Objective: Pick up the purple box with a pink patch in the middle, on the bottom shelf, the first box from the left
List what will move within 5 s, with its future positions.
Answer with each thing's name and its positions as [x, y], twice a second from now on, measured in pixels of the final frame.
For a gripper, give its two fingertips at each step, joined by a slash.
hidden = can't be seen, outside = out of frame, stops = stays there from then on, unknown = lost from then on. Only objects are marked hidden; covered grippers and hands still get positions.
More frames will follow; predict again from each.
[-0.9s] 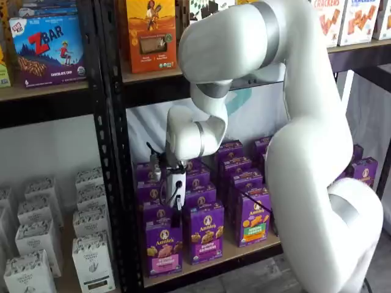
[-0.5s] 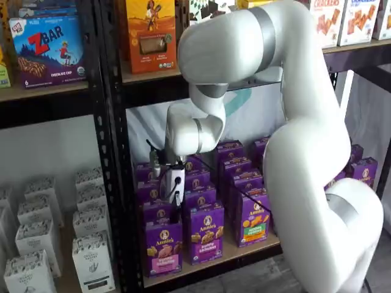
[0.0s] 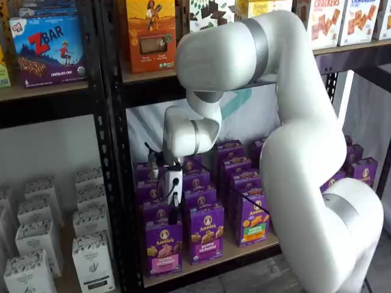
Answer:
white gripper with black fingers: [172, 224]/[169, 211] [173, 230]/[170, 216] [173, 236]/[170, 222] [173, 242]/[169, 228] [172, 246]/[169, 232] [172, 247]/[168, 234] [171, 247]/[168, 236] stops

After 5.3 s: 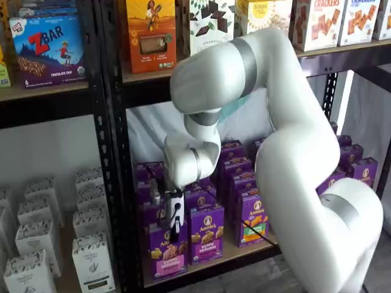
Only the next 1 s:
purple box with pink patch: [169, 250] [172, 246] [177, 242]
white gripper with black fingers: [173, 243]/[172, 237] [178, 237]/[176, 231] [183, 231]/[181, 225]

